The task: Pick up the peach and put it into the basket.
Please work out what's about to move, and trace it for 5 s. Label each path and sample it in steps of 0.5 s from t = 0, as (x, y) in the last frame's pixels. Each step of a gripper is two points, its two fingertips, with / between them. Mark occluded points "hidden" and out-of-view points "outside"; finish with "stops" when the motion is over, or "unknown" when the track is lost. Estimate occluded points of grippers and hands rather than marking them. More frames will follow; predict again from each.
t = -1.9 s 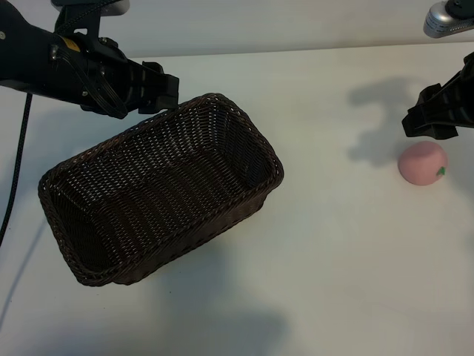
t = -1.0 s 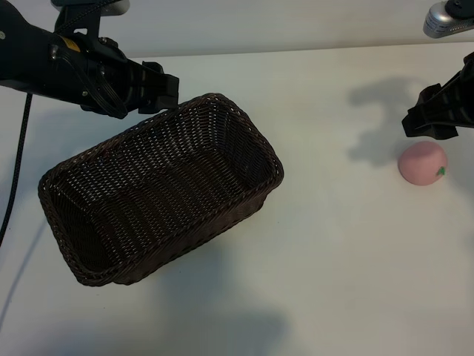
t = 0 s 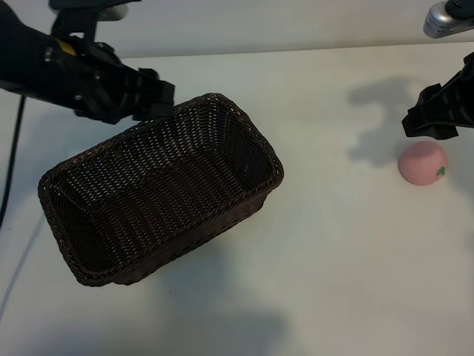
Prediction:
dark brown wicker basket: (161, 191) (161, 191) (161, 191) (161, 191) (161, 191) (168, 188) (178, 183) (185, 179) (190, 171) (196, 141) (209, 130)
left gripper: (148, 116)/(81, 114) (51, 161)/(0, 168) (48, 213)/(2, 232) (82, 219)/(14, 243) (104, 225)/(39, 251) (102, 230)/(49, 249) (89, 234)/(68, 240) (93, 227)/(78, 232) (97, 204)/(81, 209) (103, 185)/(86, 191) (106, 152)/(89, 156)

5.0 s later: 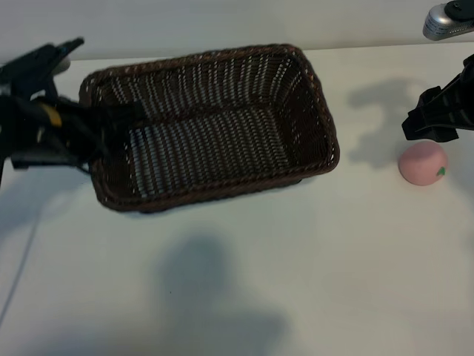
dark brown wicker basket: (210, 129) (258, 116) (268, 129) (269, 135) (270, 137) stops
left gripper: (106, 149)/(89, 153) (151, 121)/(135, 124) (169, 133)/(153, 136) (173, 139)/(155, 142) (179, 141)/(154, 147) (191, 137)/(141, 150) (172, 121)/(99, 133) (32, 119)/(4, 130) outside outside outside

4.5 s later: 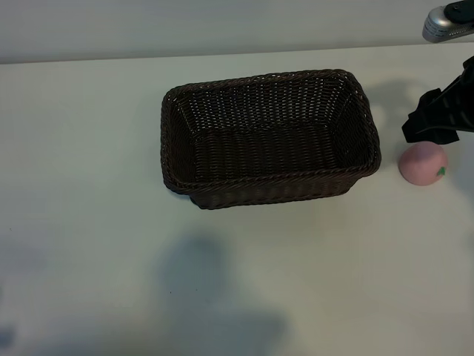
pink peach: (423, 163) (423, 163) (423, 163) (423, 163) (423, 163) (423, 163) (424, 163) (423, 168) (420, 151) (433, 117) (390, 99)
right gripper: (444, 142)/(473, 133) (445, 137)/(473, 130) (446, 133)/(473, 126) (443, 132)/(473, 126) (426, 146)/(472, 140) (419, 156)/(465, 150) (413, 170)/(457, 164) (425, 177)/(443, 169) (430, 157)/(441, 148) (443, 122)/(454, 114) (400, 105)/(413, 97)

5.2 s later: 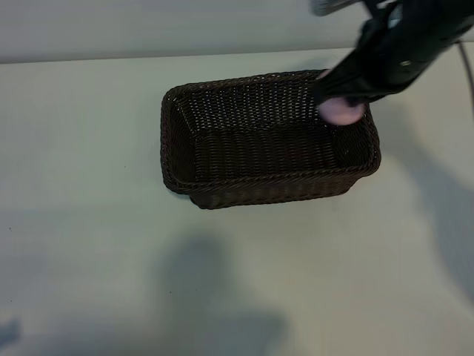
pink peach: (340, 99) (327, 120) (314, 142) (301, 163) stops
right gripper: (350, 105)/(366, 97) (327, 114)/(351, 104) (304, 122)/(336, 111) (281, 131)/(321, 118) (365, 67)/(409, 56) (435, 47)/(455, 38) (473, 44)/(473, 36) outside outside outside outside

